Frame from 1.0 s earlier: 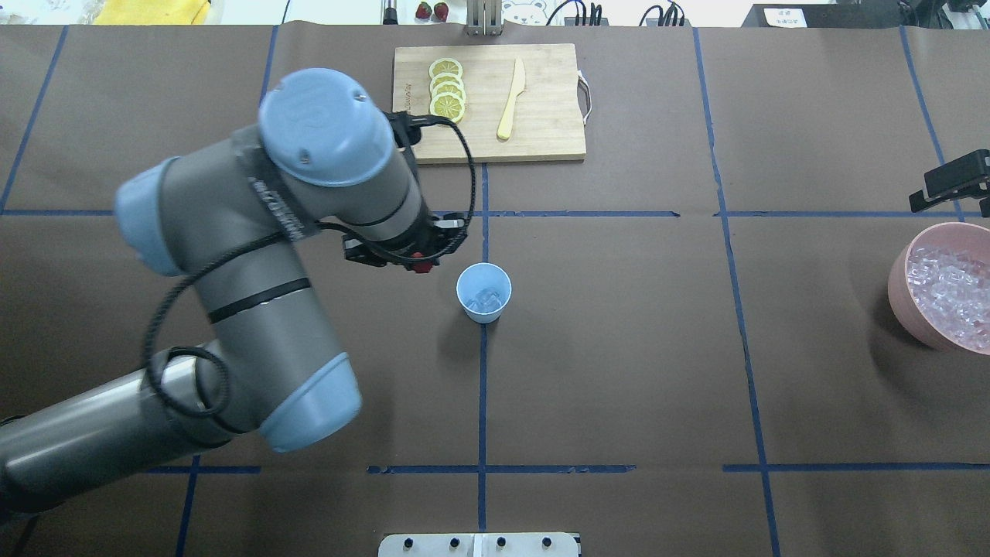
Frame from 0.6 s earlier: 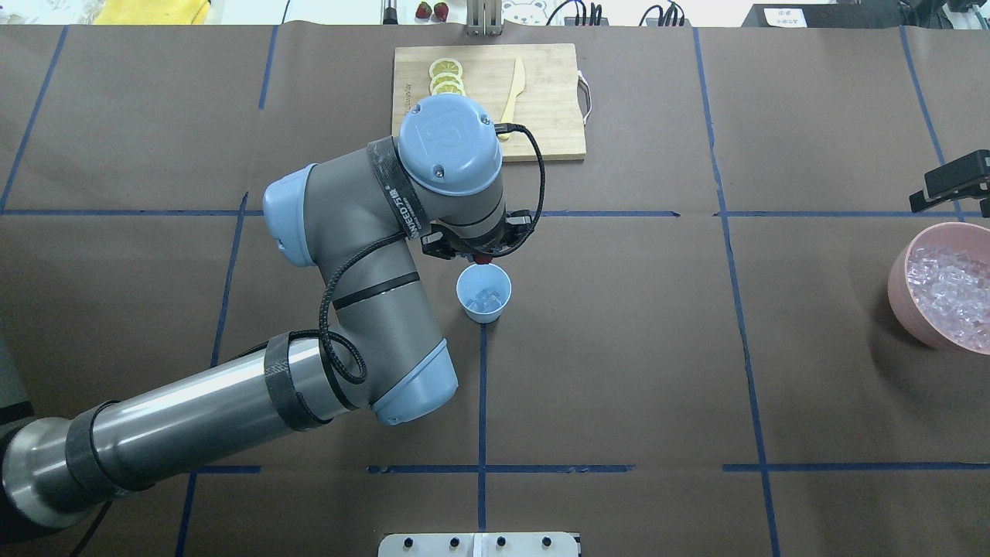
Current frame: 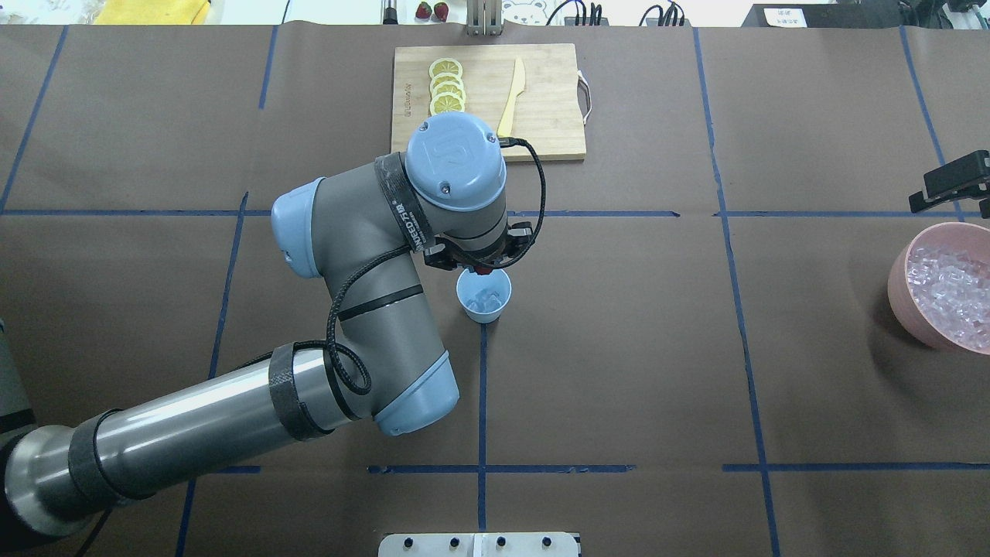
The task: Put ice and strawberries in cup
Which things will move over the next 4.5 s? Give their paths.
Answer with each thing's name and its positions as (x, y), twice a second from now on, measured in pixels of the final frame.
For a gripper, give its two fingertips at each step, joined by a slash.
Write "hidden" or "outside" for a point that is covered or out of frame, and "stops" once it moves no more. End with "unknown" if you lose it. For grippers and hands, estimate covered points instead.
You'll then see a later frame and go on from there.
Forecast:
red strawberry: (483, 266) (480, 274) (478, 282) (475, 290) stops
robot's left gripper: (474, 268)/(495, 264) (469, 281)/(490, 276) (461, 283)/(501, 275) (361, 258)/(417, 255) (98, 179)/(154, 194) outside outside outside outside outside
robot's right gripper: (914, 206)/(979, 210) (914, 206)/(979, 210) (914, 205)/(979, 210) (944, 192)/outside outside outside stops

